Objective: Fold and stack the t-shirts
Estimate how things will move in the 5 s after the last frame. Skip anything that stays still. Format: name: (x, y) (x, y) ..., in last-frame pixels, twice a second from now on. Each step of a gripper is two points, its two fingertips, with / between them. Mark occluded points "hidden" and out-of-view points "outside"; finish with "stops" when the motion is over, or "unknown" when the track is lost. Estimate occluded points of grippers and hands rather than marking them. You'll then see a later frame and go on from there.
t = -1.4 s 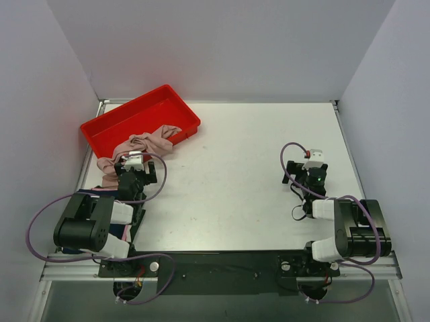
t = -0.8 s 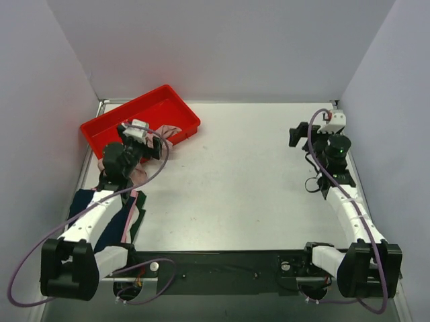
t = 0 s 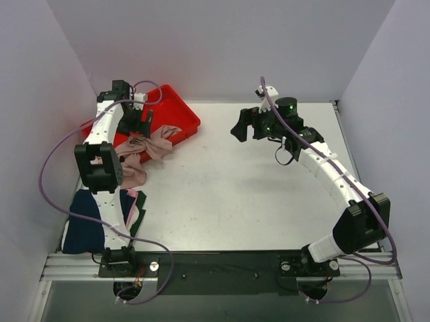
pink printed t-shirt: (134, 156) (179, 148) (224, 140) (259, 145) (246, 169) (248, 170) (247, 169) (240, 159) (244, 161) (263, 186) (265, 187)
robot's left gripper: (130, 136)/(149, 138) (142, 142)/(142, 142) (186, 81)/(186, 81) (240, 114)/(240, 114) (253, 139)/(253, 140) (242, 104)/(253, 121) (190, 122)/(205, 131) (166, 119)/(184, 128) (160, 104)/(178, 114) (173, 137)/(189, 147) (159, 131)/(177, 142)
robot's right gripper: (232, 131)/(252, 124) (233, 131)/(256, 125) (241, 124)/(264, 120) (304, 131)/(331, 140) (282, 180)/(304, 187) (266, 179)/(286, 183) (258, 185)/(260, 185) (242, 99)/(244, 98) (287, 88)/(289, 89) (291, 131)/(310, 136) (229, 208)/(236, 192)

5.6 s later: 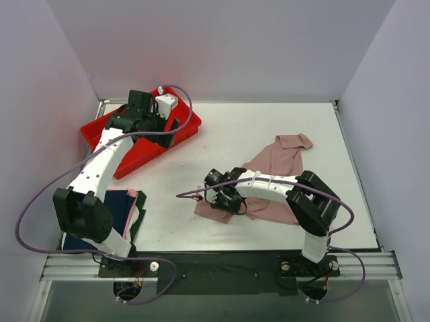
pink printed t-shirt: (265, 187) (257, 185) (219, 160) (241, 172) (251, 179) (250, 180) (253, 176) (275, 139) (270, 129) (247, 173) (247, 179)
robot's left gripper: (154, 132)/(173, 142) (147, 127)/(166, 137) (142, 93)/(162, 104) (200, 174)/(205, 186) (202, 193)/(209, 205) (204, 202)/(211, 212) (208, 210)/(208, 210) (171, 99)/(171, 99) (117, 62)/(117, 62) (129, 83)/(129, 83) (184, 119)/(184, 119)
robot's right gripper: (233, 213)/(234, 210) (216, 158)/(217, 156) (268, 72)/(271, 71) (284, 116)/(287, 116) (289, 129)/(291, 129) (291, 129)/(293, 129) (298, 126)/(300, 126) (361, 88)/(364, 88) (400, 104)/(405, 104) (370, 118)/(374, 118) (311, 132)/(313, 132)

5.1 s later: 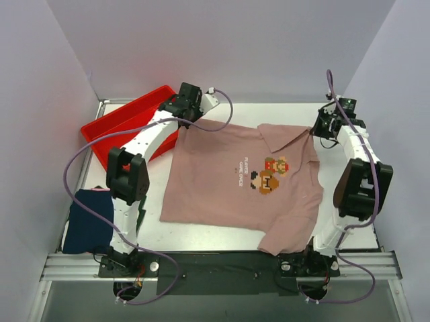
pink printed t-shirt: (247, 178) (255, 162) (257, 166) (257, 166) (257, 166) (258, 164) (260, 162) (258, 173) stops
robot's left gripper: (187, 119)/(187, 119) (194, 100)/(195, 102) (202, 114)/(207, 128) (177, 183)/(174, 196) (180, 187)/(178, 199) (181, 186)/(181, 186) (179, 190)/(179, 190) (176, 200)/(176, 200) (178, 191)/(178, 191) (178, 189)/(178, 189) (178, 187)/(178, 187)
robot's right gripper: (311, 132)/(313, 132) (320, 112)/(324, 114) (325, 134)/(347, 149) (297, 205)/(315, 220) (290, 232)/(298, 243) (304, 214)/(305, 216) (332, 192)/(334, 194) (327, 196)/(330, 198) (310, 183)/(312, 184) (315, 170)/(317, 171) (315, 167)/(317, 167)

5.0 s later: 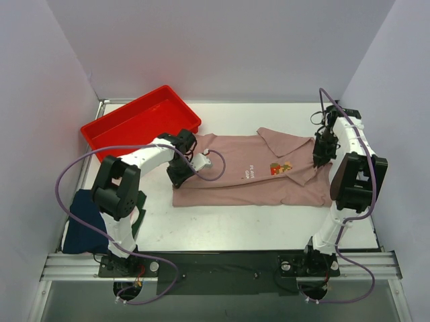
pink printed t-shirt: (257, 170) (257, 170) (257, 170) (257, 171) (260, 181) (257, 191) (257, 191) stops
robot's left gripper: (178, 187)/(178, 187) (171, 163)/(176, 168) (185, 177)/(189, 187) (179, 195)/(180, 202) (179, 204)/(179, 204) (172, 202)/(174, 219) (176, 187)/(182, 203) (176, 186)/(182, 203) (175, 186)/(181, 202) (175, 184)/(181, 201) (175, 182)/(182, 199)
robot's right gripper: (315, 167)/(317, 168) (306, 156)/(319, 161) (329, 190)/(339, 204) (330, 204)/(332, 208) (339, 213)/(340, 215) (345, 198)/(352, 209) (308, 194)/(316, 201) (302, 191)/(312, 199) (287, 173)/(297, 180) (280, 160)/(288, 165) (306, 201)/(308, 202)

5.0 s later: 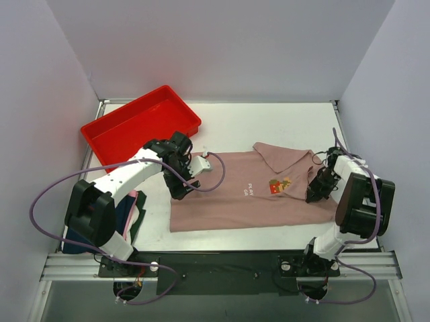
robot's right gripper: (307, 200)/(308, 202) (303, 195)/(304, 196) (283, 172)/(284, 173) (281, 164)/(290, 165) (280, 180)/(287, 176) (276, 183)/(283, 178) (279, 183)/(282, 181) (280, 176)/(281, 175) (271, 171)/(273, 171) (272, 157)/(279, 159) (295, 166)/(303, 168)

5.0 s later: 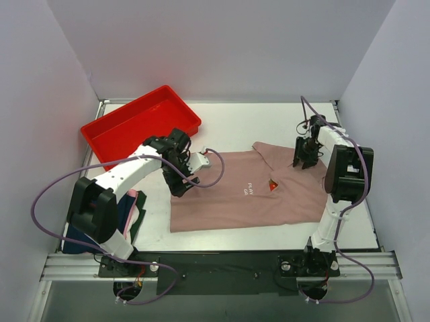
pink printed t-shirt: (254, 188) (254, 188) (254, 188) (256, 187) (258, 187) (258, 186) (258, 186) (258, 186) (255, 180) (257, 187) (259, 193)
robot's left gripper: (174, 180)/(181, 196) (170, 195)/(177, 209) (169, 197)/(176, 211) (169, 197)/(176, 211) (177, 170)/(184, 185) (186, 149)/(193, 163) (192, 142)/(199, 154) (195, 145)/(199, 158) (196, 154)/(196, 154) (190, 161)/(190, 161) (188, 195)/(188, 204)
robot's right gripper: (295, 166)/(303, 168) (298, 163)/(307, 165) (299, 165)/(301, 165) (305, 162)/(307, 163) (306, 151)/(313, 154) (300, 150)/(306, 155) (300, 147)/(301, 148) (300, 143)/(301, 144) (304, 139)/(305, 141) (317, 146)/(318, 148) (314, 163)/(315, 165)

